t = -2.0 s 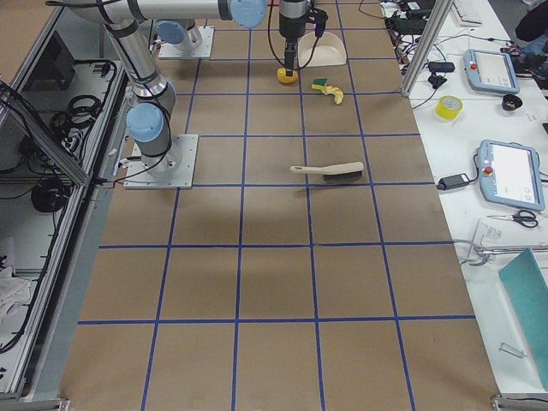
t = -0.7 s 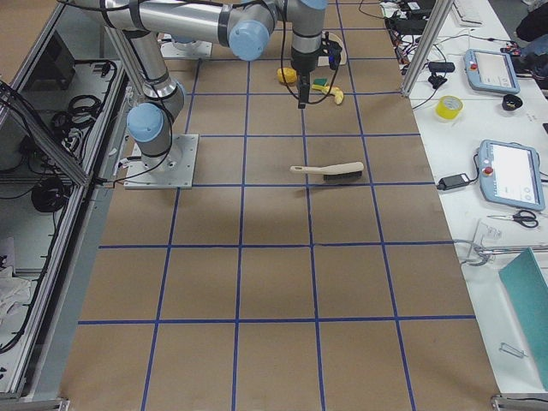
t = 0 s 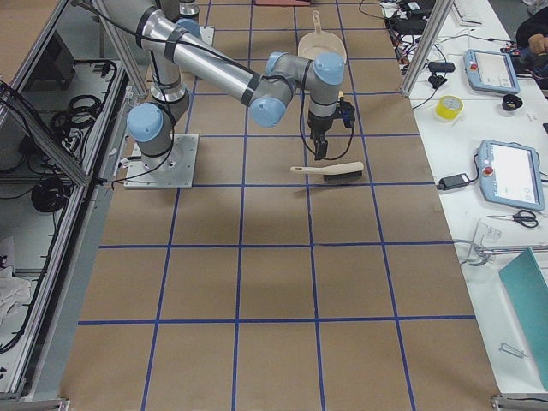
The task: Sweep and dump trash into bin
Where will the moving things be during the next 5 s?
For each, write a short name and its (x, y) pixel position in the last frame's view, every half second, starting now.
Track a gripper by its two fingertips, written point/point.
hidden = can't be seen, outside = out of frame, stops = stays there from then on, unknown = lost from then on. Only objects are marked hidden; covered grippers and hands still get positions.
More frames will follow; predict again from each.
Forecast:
cream hand brush with black bristles: (332, 170) (332, 170) (332, 170) (332, 170) (332, 170) (331, 165) (333, 142) (329, 118) (329, 108) (329, 97) (328, 85)
curved yellow croissant piece: (334, 93) (334, 93) (334, 93) (334, 93) (334, 93) (334, 93) (334, 93) (334, 93) (332, 90) (331, 87) (328, 81)
robot's left gripper: outside/(301, 2) (328, 8)/(311, 9) (326, 14)/(310, 15) (322, 19)/(306, 20) (320, 24)/(308, 25) stops
robot's right gripper: (313, 140)/(317, 160) (309, 155)/(315, 174) (306, 162)/(312, 181) (305, 167)/(310, 180) (305, 172)/(307, 178) (305, 167)/(306, 173) (307, 137)/(307, 142) (304, 111)/(304, 116) (305, 100)/(305, 104) (308, 92)/(308, 96) (304, 81)/(303, 84)

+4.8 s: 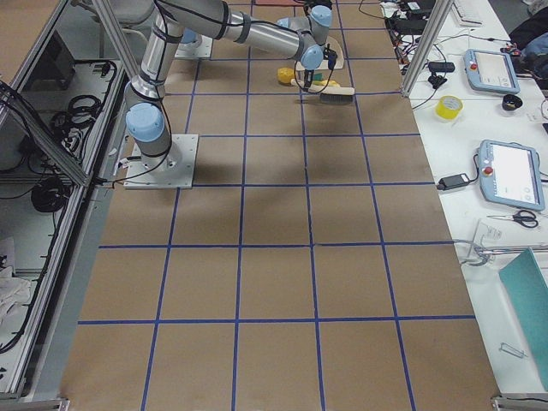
cream hand brush with black bristles: (329, 92) (327, 78) (325, 65) (319, 60) (311, 63) (304, 67) (299, 71) (297, 73) (296, 73) (295, 72) (295, 61)
beige dustpan: (319, 50) (319, 50) (319, 50) (319, 50) (319, 50) (319, 50) (318, 50) (314, 51) (308, 51) (301, 51) (298, 52)
green and yellow sponge: (318, 79) (312, 76) (307, 74) (304, 73) (303, 75) hidden hidden hidden hidden (301, 67) (299, 62)
curved yellow croissant piece: (330, 86) (326, 76) (323, 67) (321, 61) (320, 60) (319, 59) (318, 60) (314, 60) (306, 60) (299, 60) (295, 58)
robot's left gripper: (317, 27)/(311, 27) (317, 27)/(311, 27) (317, 27)/(311, 27) (317, 26)/(311, 26) (317, 26)/(311, 26) (317, 27)/(311, 27) (317, 27)/(311, 27) (316, 27)/(310, 27) (314, 26)/(308, 26) (301, 27)/(295, 27) (294, 29)/(288, 28)
robot's right gripper: (305, 87)/(305, 91) (303, 72)/(302, 75) (302, 56)/(301, 59) (300, 41)/(299, 44) (288, 49)/(287, 52) (275, 55)/(273, 57) (275, 60)/(273, 63) (273, 58)/(270, 61) (265, 58)/(263, 61) (272, 63)/(270, 65) (278, 55)/(277, 59)

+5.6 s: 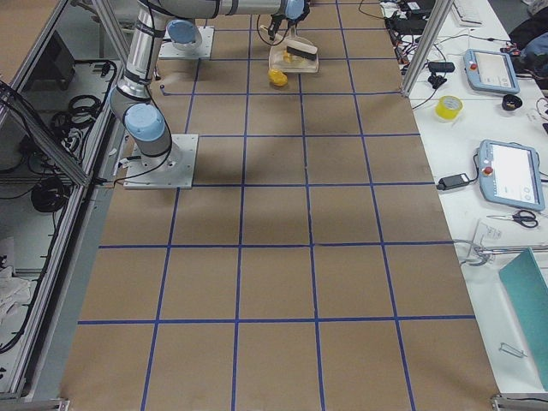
cream hand brush with black bristles: (295, 47) (291, 51) (286, 54) (278, 65) (272, 74) (284, 58) (294, 49) (298, 52) (302, 55) (318, 83) (341, 128)
beige dustpan: (294, 52) (294, 52) (294, 52) (293, 52) (292, 52) (291, 52) (292, 47) (295, 35) (297, 23) hidden hidden
round yellow-orange lump: (277, 77) (277, 76) (277, 75) (277, 74) (277, 71) (287, 53) (293, 43) hidden hidden hidden hidden
green and yellow sponge: (296, 55) hidden hidden hidden (296, 58) (297, 59) (299, 54) (301, 41) (302, 29) hidden hidden
curved yellow croissant piece: (290, 57) (291, 54) (292, 52) (291, 53) (289, 54) (289, 55) (290, 51) (292, 38) (295, 26) hidden hidden
robot's left gripper: (294, 29)/(288, 28) (294, 28)/(288, 28) (294, 28)/(288, 28) (294, 28)/(288, 28) (293, 28)/(286, 27) (292, 28)/(286, 27) (292, 28)/(286, 27) (291, 28)/(285, 27) (293, 14)/(287, 14) outside outside
robot's right gripper: (274, 37)/(272, 40) (269, 34)/(267, 37) (263, 43)/(261, 45) (249, 59)/(247, 61) (251, 65)/(249, 68) (266, 51)/(265, 55) (268, 41)/(266, 44) (262, 41)/(260, 44) (270, 46)/(268, 49) (301, 70)/(301, 74) (321, 128)/(321, 133)

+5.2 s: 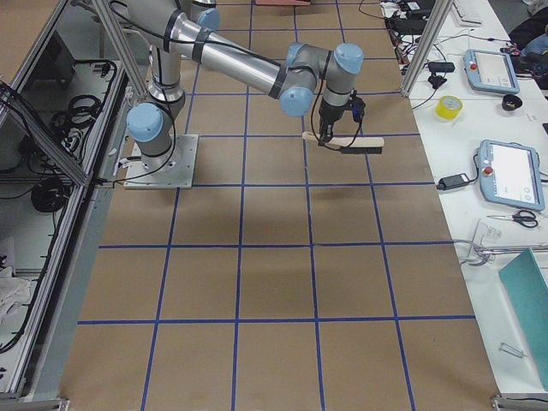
cream hand brush with black bristles: (349, 144) (345, 156) (341, 168) stops
robot's left gripper: outside outside outside outside outside outside outside outside outside outside (320, 12)/(314, 12)
robot's right gripper: (320, 142)/(320, 148) (313, 159)/(314, 165) (314, 166)/(315, 172) (315, 168)/(316, 173) (315, 164)/(317, 175) (319, 156)/(320, 171) (325, 127)/(326, 146) (327, 88)/(328, 106) (318, 77)/(320, 94) (309, 63)/(310, 81) (302, 61)/(302, 80)

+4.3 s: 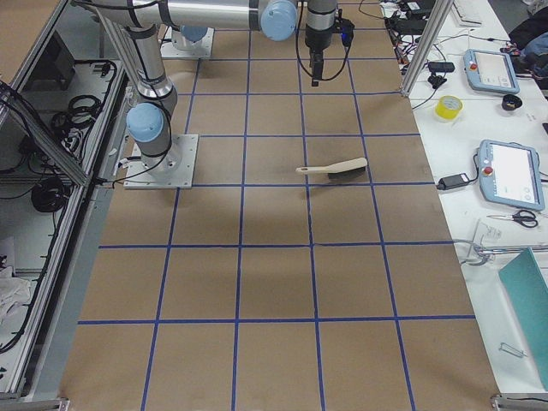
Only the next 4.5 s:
robot's left gripper: outside (320, 0)/(314, 1) (324, 25)/(318, 25) (326, 29)/(320, 29) (330, 22)/(315, 22) (320, 8)/(303, 13) outside outside outside outside
robot's right gripper: (314, 69)/(315, 87) (302, 60)/(303, 79) (302, 61)/(302, 81) (300, 62)/(301, 81) (296, 57)/(297, 74) (291, 54)/(292, 70) (285, 52)/(285, 69) stops

